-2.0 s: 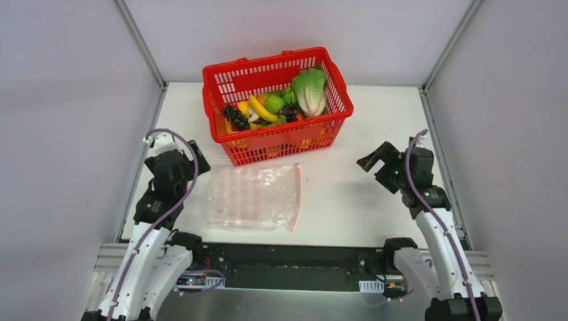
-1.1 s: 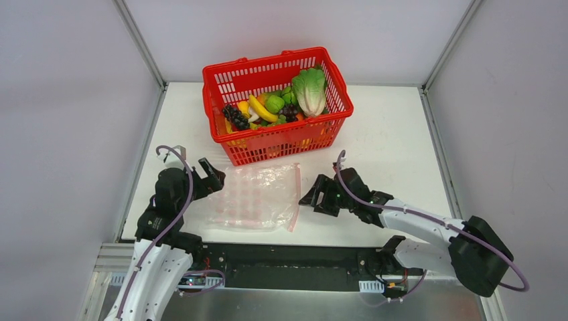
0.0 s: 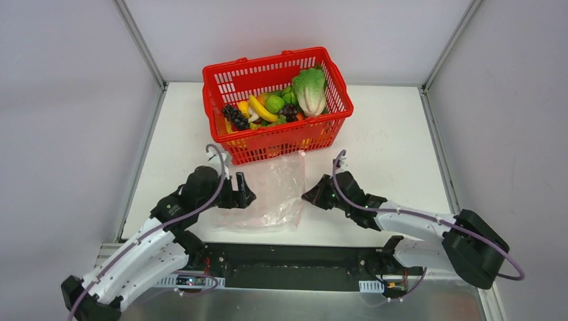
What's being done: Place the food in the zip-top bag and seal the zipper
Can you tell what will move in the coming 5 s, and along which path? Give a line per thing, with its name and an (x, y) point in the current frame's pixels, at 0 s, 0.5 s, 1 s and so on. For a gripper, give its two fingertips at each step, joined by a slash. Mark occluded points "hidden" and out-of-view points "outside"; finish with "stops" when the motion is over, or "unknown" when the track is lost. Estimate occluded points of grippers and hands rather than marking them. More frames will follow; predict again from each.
clear zip-top bag: (259, 193) (263, 197) (270, 190) (270, 190) (263, 191) (264, 192) (261, 191) (261, 191) (263, 191) (269, 191) (279, 192)
robot's left gripper: (237, 194)/(255, 195) (288, 194)/(305, 209) (300, 202)/(307, 209) (300, 203)/(300, 203) (294, 198)/(295, 198) (295, 197)/(296, 197) (297, 197)/(297, 197) (296, 196)/(296, 196) (295, 196)/(296, 196) (265, 196)/(285, 207) (218, 210)/(245, 209)
robot's right gripper: (303, 196)/(303, 196) (308, 198)/(308, 198) (309, 198)/(309, 198) (306, 198)/(310, 200) (314, 184)/(319, 188) (312, 188)/(315, 193) (307, 183)/(309, 187) (304, 187)/(306, 191) (302, 192)/(302, 192) (310, 202)/(310, 202) (322, 204)/(322, 204)

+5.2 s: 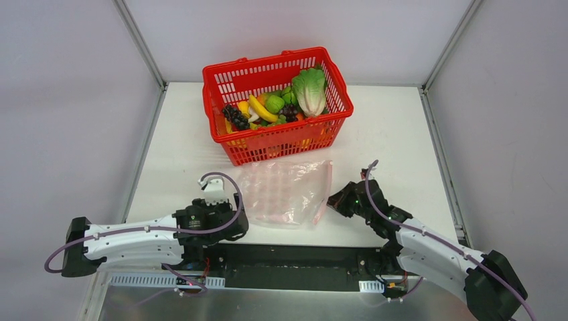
clear zip-top bag: (283, 192) (282, 195) (281, 195) (282, 197) (324, 173) (371, 171) (360, 199) (355, 199) stops
robot's left gripper: (215, 213)/(242, 210) (231, 210)/(239, 208) (228, 205)/(228, 205) (226, 202)/(245, 201) (255, 178)/(275, 184) (265, 178)/(284, 186) (285, 176)/(304, 183) (308, 192)/(323, 197) (309, 193)/(312, 193) (303, 188)/(309, 189) (291, 169)/(313, 177)
robot's right gripper: (324, 200)/(324, 200) (321, 205)/(321, 205) (321, 208)/(321, 208) (322, 207)/(322, 207) (343, 179)/(343, 179) (381, 155)/(381, 155) (331, 189)/(331, 189) (326, 191)/(326, 191) (330, 189)/(330, 189) (344, 188)/(344, 188) (343, 183)/(343, 183)

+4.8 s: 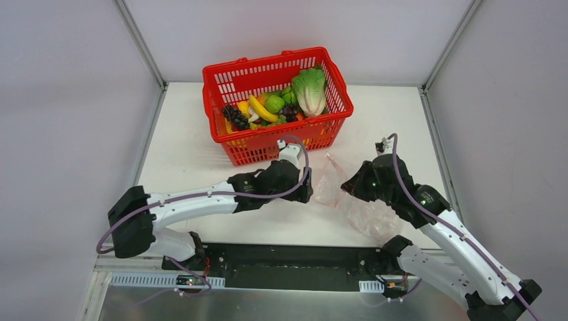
green lettuce head: (310, 91) (310, 91) (310, 91) (310, 91) (305, 86) (301, 81) (291, 98) (295, 154) (307, 177) (314, 182) (316, 189)
robot's left gripper: (293, 185)/(312, 190) (273, 117)/(300, 124) (289, 86)/(313, 84) (296, 92)/(316, 89) (307, 94)/(308, 94) (300, 85)/(301, 85) (282, 98)/(283, 98) (281, 165)/(281, 165) (296, 180)/(297, 181) (303, 185)/(304, 185) (305, 187)/(305, 187)

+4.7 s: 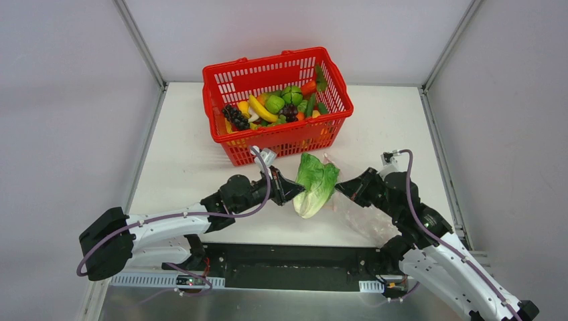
clear zip-top bag: (359, 202) (367, 204) (374, 205) (382, 207) (381, 213) (380, 218) (365, 206) (351, 195) (344, 187) (346, 183) (350, 183)
green lettuce head: (315, 184) (318, 193) (321, 202) (324, 211) (325, 220) (325, 229) (310, 213) (302, 205) stops
robot's left gripper: (304, 186)/(305, 186) (306, 192)/(307, 192) (306, 199)/(307, 199) (315, 209)/(316, 209) (317, 215)/(317, 216) (318, 220)/(318, 221) (307, 204)/(307, 204) (295, 202)/(295, 203) stops
robot's right gripper: (336, 186)/(336, 186) (334, 181)/(334, 181) (324, 185)/(324, 185) (322, 190)/(322, 190) (318, 202)/(318, 202) (315, 206)/(315, 205) (311, 205)/(311, 205) (304, 200)/(305, 199) (312, 207)/(323, 206) (319, 213)/(331, 212) (322, 204)/(323, 204)

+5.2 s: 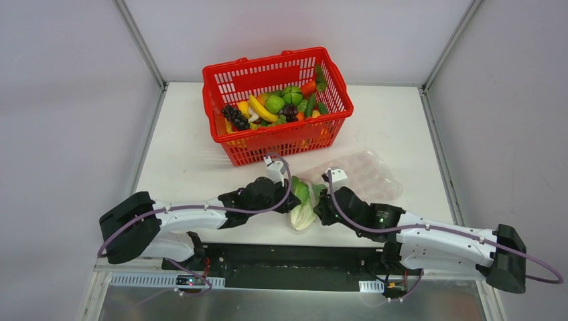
clear zip-top bag: (352, 184) (369, 200) (360, 194) (344, 186) (335, 174) (326, 179) (327, 189) (337, 200) (342, 206) stops
green lettuce head: (305, 202) (319, 206) (315, 197) (305, 188) (299, 177) (295, 179) (297, 187) (303, 197) (306, 201) stops
robot's left gripper: (300, 200)/(301, 200) (318, 202)/(318, 202) (307, 194)/(307, 194) (294, 183)/(295, 183) (286, 178)/(287, 178) (282, 178)/(282, 178) (285, 191)/(296, 192) (276, 187)/(293, 190) (270, 207)/(282, 208) (287, 208)/(296, 208) (294, 210)/(300, 209)
robot's right gripper: (315, 209)/(315, 209) (310, 217)/(310, 217) (305, 216)/(305, 216) (292, 215)/(292, 215) (286, 209)/(286, 209) (280, 211)/(280, 211) (290, 211)/(290, 211) (300, 207)/(300, 207) stops

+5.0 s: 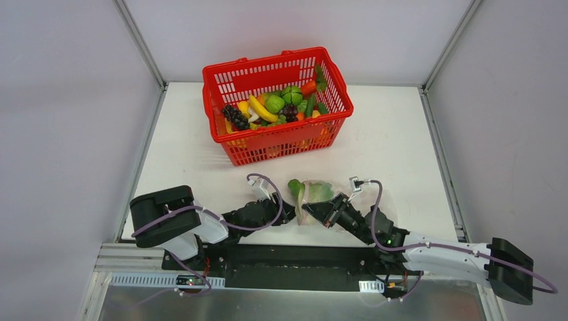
clear zip-top bag: (343, 206) (334, 203) (325, 199) (310, 189) (287, 189) (286, 190) (285, 190) (288, 189) (292, 185) (286, 179) (282, 178)
green lettuce head: (310, 200) (308, 195) (305, 190) (296, 184) (285, 188) (284, 188) (284, 189) (284, 186) (286, 178) (280, 181) (268, 197)
robot's left gripper: (294, 209)/(300, 209) (300, 207)/(301, 207) (293, 191)/(293, 191) (280, 180)/(281, 180) (275, 182)/(275, 182) (274, 183)/(274, 183) (273, 182)/(273, 183) (272, 182)/(272, 182) (267, 159)/(268, 159) (273, 151)/(273, 151) (273, 156)/(273, 156)
robot's right gripper: (302, 206)/(302, 206) (302, 204)/(302, 204) (300, 205)/(300, 205) (305, 204)/(305, 204) (310, 183)/(320, 183) (306, 195)/(315, 196) (303, 187)/(308, 189) (301, 189)/(301, 189) (317, 157)/(317, 157) (326, 155)/(326, 155) (323, 161)/(323, 161)

